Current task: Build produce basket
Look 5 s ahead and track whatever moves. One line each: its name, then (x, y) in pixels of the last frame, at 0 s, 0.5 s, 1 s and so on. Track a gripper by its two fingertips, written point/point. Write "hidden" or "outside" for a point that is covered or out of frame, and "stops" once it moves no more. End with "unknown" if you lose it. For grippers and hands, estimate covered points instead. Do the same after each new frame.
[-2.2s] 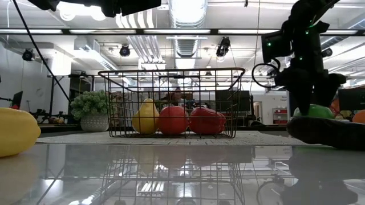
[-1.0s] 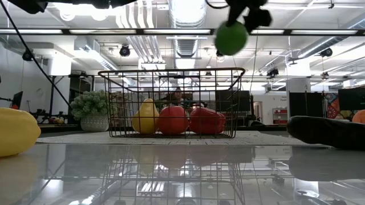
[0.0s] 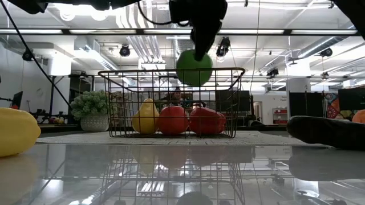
green apple: (194, 68) (193, 80) (195, 97) (198, 113) (197, 118) stops
robot's right gripper: (197, 65)/(196, 70) (195, 79)/(194, 82) (197, 95)/(196, 98) (201, 107)/(199, 109) (201, 107)/(199, 108) (198, 83)/(196, 88) (200, 65)/(199, 67) (193, 14)/(193, 14) (220, 9)/(219, 14) (291, 49)/(284, 64) (350, 103)/(333, 106)

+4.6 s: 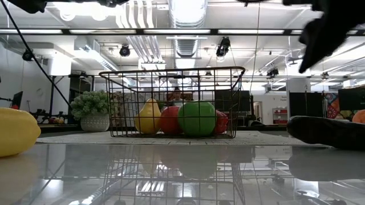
dark purple eggplant: (342, 133) (342, 133) (341, 125) (301, 51) (231, 6) (209, 3) (209, 4) (196, 19) (161, 62) (152, 86) (152, 91)
robot's left gripper: outside outside outside outside outside outside outside outside (159, 49)/(162, 48) (160, 69)/(163, 70) (160, 72)/(164, 73)
robot's right gripper: (313, 61)/(303, 74) (359, 117)/(339, 116) (362, 130)/(354, 129) (279, 44)/(275, 48) outside outside outside outside outside/(222, 7) stops

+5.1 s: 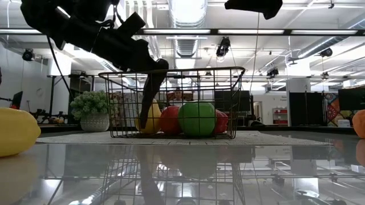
dark purple eggplant: (152, 91) (163, 102) (152, 116) stops
orange: (364, 124) (364, 124) (364, 124) (364, 124) (364, 124) (364, 124) (364, 124) (364, 124) (359, 124) (354, 124) (354, 123)
robot's left gripper: (160, 72)/(164, 73) (160, 73)/(165, 73) (163, 61)/(168, 61) (162, 26)/(164, 20) (155, 5)/(156, 1) outside (148, 1)/outside stops
robot's right gripper: outside/(222, 10) outside/(222, 10) outside/(222, 12) outside/(223, 14) (257, 56)/(267, 63) (317, 94)/(336, 92) (351, 115)/outside (356, 117)/outside (338, 109)/(364, 107) (340, 112)/outside (345, 117)/(362, 115)

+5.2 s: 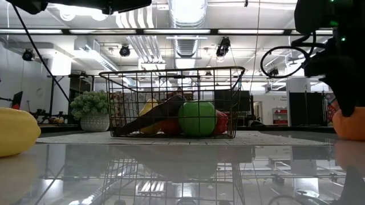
green apple: (197, 118) (197, 118) (197, 118) (197, 118) (197, 118) (197, 118) (186, 118) (182, 118) (179, 118) (175, 118) (175, 118)
dark purple eggplant: (152, 116) (152, 116) (152, 116) (152, 116) (152, 116) (152, 116) (148, 115) (142, 118) (136, 121) (130, 124) (130, 124)
orange: (354, 123) (303, 61) (273, 64) (243, 67) (213, 70) (218, 83) (220, 95) (218, 104) (216, 113) (214, 122) (214, 122)
robot's left gripper: (148, 2)/(149, 0) (148, 3)/(149, 1) (148, 2)/(149, 1) (148, 3)/(149, 1) (148, 3)/(149, 2) (148, 3)/(149, 2) (148, 3)/(149, 2) (148, 3)/(149, 2) (148, 3)/(149, 2) (148, 4)/outside (148, 41)/(152, 35)
robot's right gripper: (346, 114)/(362, 112) (286, 50)/(299, 57) (233, 18)/(240, 27) (204, 31)/(207, 38) (210, 64)/(210, 69) (215, 77)/(215, 80) (216, 88)/(215, 90) (212, 83)/(211, 87) (200, 72)/(200, 72) (199, 21)/(199, 21) (220, 23)/(220, 23)

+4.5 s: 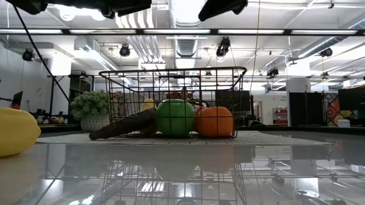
robot's left gripper: (148, 4)/outside (148, 41)/(152, 35) (150, 78)/(156, 75) (149, 99)/(154, 98) (147, 103)/(155, 102) (144, 109)/(153, 108) (145, 110)/(152, 109) (153, 103)/(155, 103) (169, 37)/(169, 37) (147, 18)/(147, 18) (142, 22)/(142, 22)
robot's right gripper: (199, 21)/(199, 21) (220, 23)/(220, 23) (230, 35)/(230, 35) (230, 34)/(230, 35) (228, 32)/(228, 32) (228, 31)/(228, 31) (227, 30)/(227, 30) (227, 30)/(227, 30) (201, 31)/(201, 31) (164, 55)/(164, 55) (152, 84)/(150, 83)

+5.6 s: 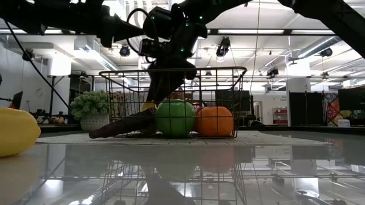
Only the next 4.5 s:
green apple: (175, 118) (175, 118) (178, 118) (181, 118) (182, 118) stops
dark purple eggplant: (130, 124) (130, 124) (131, 126) (131, 128) (131, 129) (131, 129) (131, 129) (131, 129) (131, 129) (136, 130)
orange: (214, 122) (214, 122) (216, 122) (219, 122) (220, 122) stops
wire basket: (173, 102) (173, 102) (176, 102) (178, 102) (179, 102) (179, 102) (179, 102) (179, 102) (179, 102) (182, 104)
robot's left gripper: (141, 30)/(141, 30) (141, 29)/(141, 30) (141, 25)/(142, 26) (141, 26)/(141, 26) (142, 19)/(142, 19) (116, 30)/(116, 30) (74, 83)/(72, 81) (95, 110)/(93, 107) (107, 124)/(108, 122) (115, 131)/(117, 129)
robot's right gripper: (154, 107)/(147, 106) (145, 99)/(142, 102) (149, 111)/(146, 114) (152, 118)/(148, 119) (156, 73)/(153, 77) (197, 13)/(194, 18) (205, 22)/(203, 25) (201, 31)/(199, 34) (197, 30)/(195, 33) (192, 30)/(190, 32)

